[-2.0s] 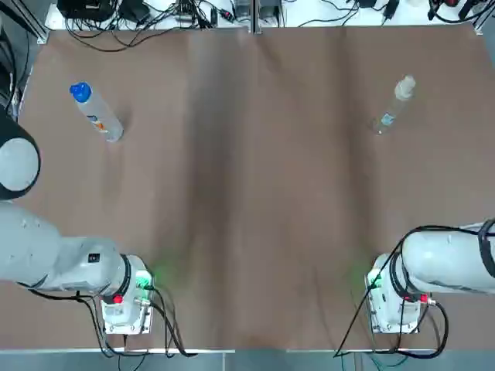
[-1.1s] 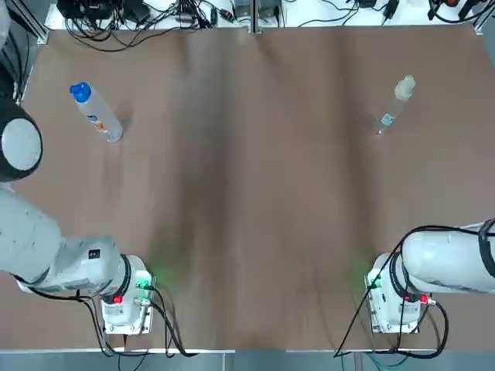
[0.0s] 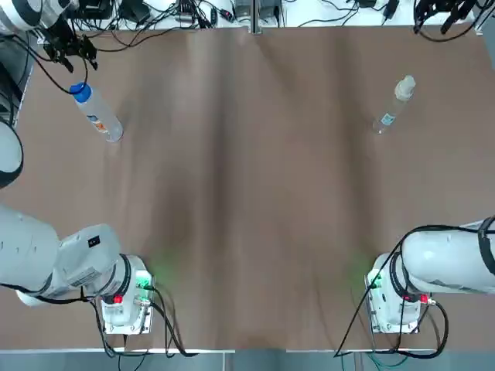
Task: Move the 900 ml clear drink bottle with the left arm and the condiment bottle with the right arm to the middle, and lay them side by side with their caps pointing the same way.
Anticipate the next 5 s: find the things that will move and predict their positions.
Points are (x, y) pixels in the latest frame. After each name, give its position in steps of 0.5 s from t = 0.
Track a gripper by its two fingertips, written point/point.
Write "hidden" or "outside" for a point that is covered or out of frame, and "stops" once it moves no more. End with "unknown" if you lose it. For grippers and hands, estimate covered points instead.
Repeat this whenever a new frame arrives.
clear drink bottle with blue cap: (98, 114) (98, 114) (98, 114) (98, 114) (97, 113) (104, 104) (142, 100) (180, 97) (204, 96) (205, 95) (206, 86)
clear condiment bottle with white cap: (394, 106) (394, 106) (394, 106) (394, 106) (394, 106) (391, 104) (358, 96) (326, 88) (295, 82) (282, 92) (267, 102)
left gripper: (72, 71)/(96, 68) (65, 84)/(88, 81) (70, 90)/(93, 87) (71, 93)/(94, 90) (73, 93)/(92, 90) (80, 82)/(99, 79) (121, 80)/(136, 72) (162, 79)/(173, 65) (191, 80)/(197, 62) (196, 79)/(201, 61) (198, 70)/(201, 52)
right gripper: (416, 30)/(443, 32) (405, 58)/(429, 60) (400, 80)/(423, 83) (397, 87)/(417, 90) (400, 87)/(412, 91) (400, 86)/(411, 89) (364, 75)/(373, 81) (328, 65)/(335, 74) (296, 55)/(301, 67) (282, 63)/(284, 76) (268, 75)/(268, 89)

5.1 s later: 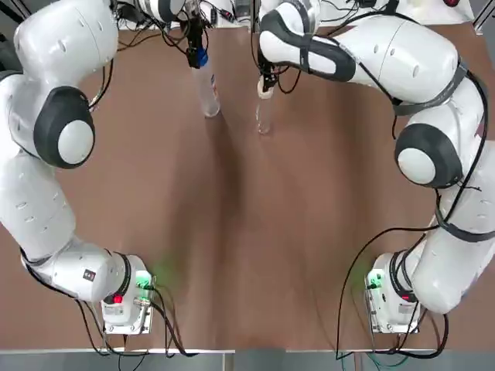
clear drink bottle with blue cap: (207, 83) (210, 87) (213, 90) (214, 93) stops
left gripper: (198, 68)/(201, 50) (203, 72)/(206, 54) (203, 72)/(207, 52) (199, 68)/(206, 47) (190, 64)/(206, 46) (184, 66)/(207, 58) (182, 68)/(205, 65) (188, 69)/(211, 67) (192, 71)/(216, 70) (194, 74)/(217, 73) (197, 77)/(220, 77)
right gripper: (265, 77)/(265, 91) (268, 71)/(268, 85) (269, 69)/(270, 86) (270, 66)/(273, 86) (267, 62)/(278, 83) (261, 61)/(280, 76) (257, 65)/(282, 69) (260, 72)/(282, 63) (265, 77)/(280, 60) (271, 80)/(275, 60) (273, 90)/(273, 70)

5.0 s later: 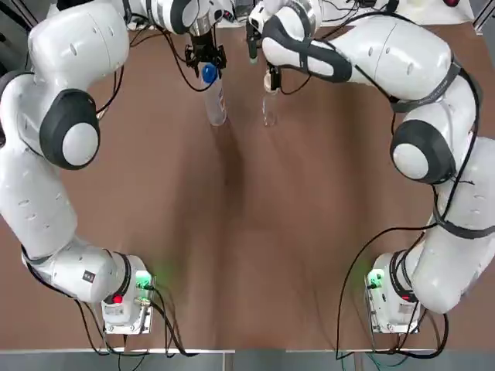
clear drink bottle with blue cap: (214, 94) (214, 94) (214, 94) (213, 94) (210, 89) stops
clear condiment bottle with white cap: (270, 97) (270, 97) (270, 97) (271, 97) (272, 96) (270, 95) (265, 94) (263, 93) stops
left gripper: (197, 77)/(220, 77) (198, 77)/(220, 77) (200, 78)/(218, 77) (200, 77)/(217, 76) (196, 71)/(213, 65) (198, 70)/(211, 59) (204, 72)/(209, 57) (206, 72)/(208, 55) (206, 72)/(208, 55) (205, 72)/(207, 55) (200, 63)/(202, 42)
right gripper: (273, 90)/(273, 70) (273, 94)/(273, 73) (272, 92)/(272, 77) (271, 87)/(272, 73) (271, 83)/(277, 71) (267, 80)/(276, 69) (261, 77)/(272, 69) (258, 76)/(270, 69) stops

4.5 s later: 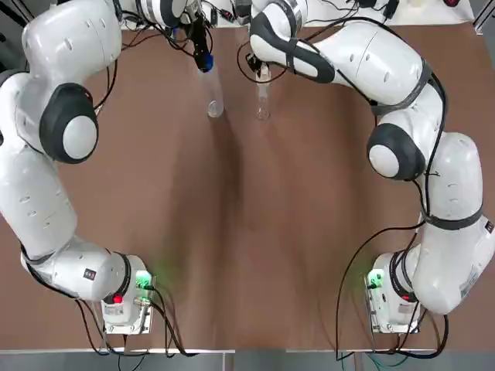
left gripper: (205, 72)/(207, 55) (200, 63)/(202, 42) (189, 53)/(194, 32) (168, 41)/(179, 23) (138, 27)/(157, 19) outside outside outside outside outside (79, 28)/(102, 23)
right gripper: (258, 76)/(270, 68) (257, 76)/(270, 68) (255, 76)/(271, 67) (253, 75)/(273, 65) (251, 63)/(272, 53) (362, 26)/(385, 23) (396, 19)/(422, 19) (410, 20)/(441, 21) (415, 17)/(448, 18) (415, 11)/(448, 12) (415, 5)/(449, 7)

